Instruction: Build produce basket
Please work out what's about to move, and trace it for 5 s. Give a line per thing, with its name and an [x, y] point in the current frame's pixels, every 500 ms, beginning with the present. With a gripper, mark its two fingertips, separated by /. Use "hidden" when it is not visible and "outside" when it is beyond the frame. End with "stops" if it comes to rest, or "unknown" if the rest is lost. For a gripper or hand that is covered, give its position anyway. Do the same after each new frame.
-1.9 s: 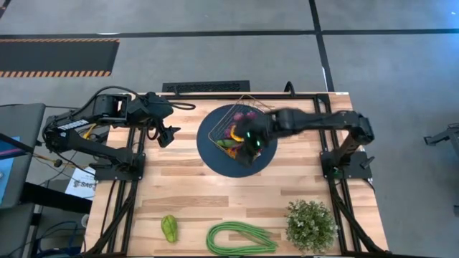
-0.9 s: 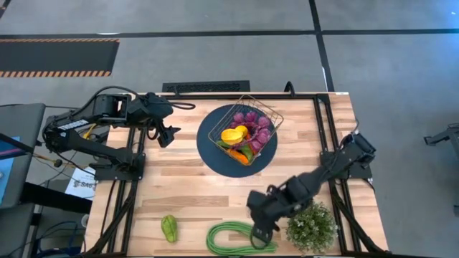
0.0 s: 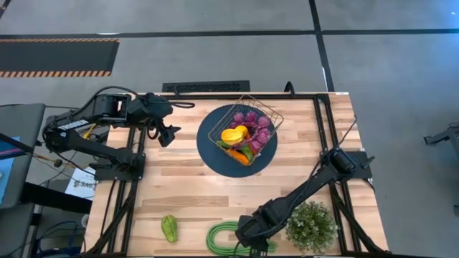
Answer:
green long beans: [239, 239] [239, 239] [239, 239] [238, 238] [237, 236] [233, 229] [229, 217] [230, 209] stops
robot's right gripper: [258, 250]/[260, 237] [258, 254]/[259, 239] outside/[266, 255] outside [253, 249]/[253, 249] [248, 227]/[248, 227] [248, 207]/[248, 207] [248, 208]/[248, 207] [251, 214]/[251, 211] [250, 211]/[249, 198] [258, 209]/[253, 196]

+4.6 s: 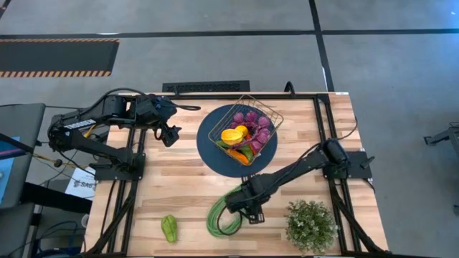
green long beans: [230, 209] [230, 209] [228, 209] [224, 209] [223, 209] [220, 208] [216, 207] [214, 206] [207, 203] [204, 201] [197, 194]
robot's right gripper: [251, 210]/[249, 196] [258, 207]/[252, 195] [249, 203]/[244, 192] [242, 196]/[239, 187] [243, 198]/[240, 188] [234, 193]/[231, 184] [231, 195]/[228, 186] [229, 198]/[225, 189] [229, 195]/[226, 188] [228, 193]/[227, 192] [215, 185]/[215, 184]

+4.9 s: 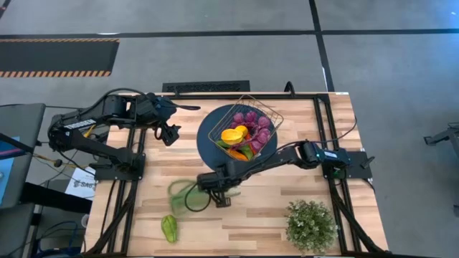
wire basket of produce: [245, 131] [245, 131] [245, 131] [245, 131] [244, 130] [240, 125] [239, 121] stops
robot's right gripper: [216, 188]/[216, 187] [215, 181]/[215, 179] [217, 189]/[218, 180] [212, 186]/[211, 172] [209, 178]/[209, 167] [213, 187]/[212, 175] [210, 184]/[209, 172] [220, 192]/[220, 179] [226, 202]/[226, 188] [225, 206]/[225, 191] [227, 209]/[226, 195]

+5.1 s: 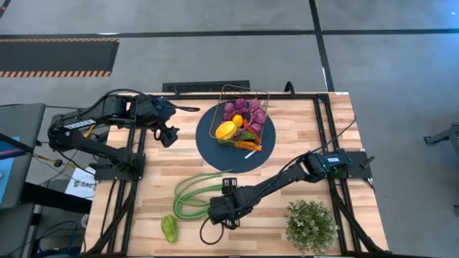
robot's right gripper: [226, 209]/[225, 195] [223, 211]/[223, 197] [220, 212]/[220, 198] [223, 205]/[223, 192] [218, 193]/[219, 180] [215, 185]/[215, 172] [209, 187]/[207, 174] [209, 190]/[207, 177] [209, 191]/[207, 178] [212, 193]/[211, 181] [217, 201]/[215, 188]

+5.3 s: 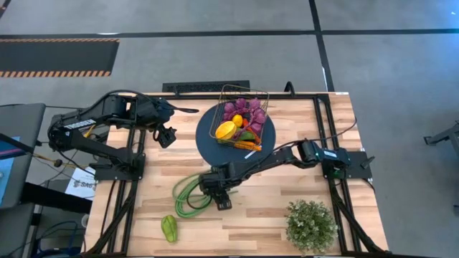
green long beans: [198, 193] [198, 192] [197, 188] [199, 178] [214, 150] [232, 113] [245, 91] [238, 101] [228, 113] [226, 119] [225, 119]
robot's left gripper: [167, 116]/[175, 130] [167, 116]/[175, 130] [167, 116]/[175, 130] [167, 116]/[175, 130] [167, 116]/[175, 130] [167, 116]/[175, 130] [177, 109]/[187, 123] [196, 117]/[204, 129] [192, 114]/[200, 127] [189, 114]/[196, 128] [184, 115]/[192, 128]
robot's right gripper: [216, 200]/[214, 187] [216, 198]/[214, 188] [217, 195]/[217, 194] [212, 176]/[212, 176] [228, 139]/[228, 139] [257, 95]/[257, 95] [271, 72]/[271, 72] [265, 78]/[265, 78] [241, 81]/[241, 81] [238, 101]/[238, 101] [230, 121]/[230, 121]

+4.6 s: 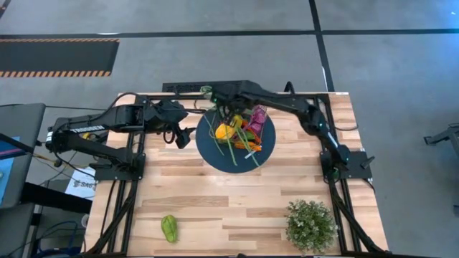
green long beans: [225, 120] [225, 119] [226, 118] [226, 118] [226, 118] [226, 118] [226, 118] [226, 118] [227, 116] [228, 113] [230, 109]
robot's left gripper: [188, 114]/[195, 128] [184, 115]/[192, 128] [184, 115]/[192, 128] [178, 112]/[188, 124] [188, 118]/[198, 127] [185, 110]/[193, 121] [193, 109]/[199, 120] [201, 107]/[207, 117] [205, 112]/[205, 112] [213, 103]/[213, 103] [218, 86]/[218, 86]
robot's right gripper: [236, 107]/[236, 107] [230, 122]/[230, 121] [233, 126]/[235, 119] [235, 124]/[238, 114] [238, 118]/[243, 107] [254, 120]/[259, 108] [260, 131]/[262, 117] stops

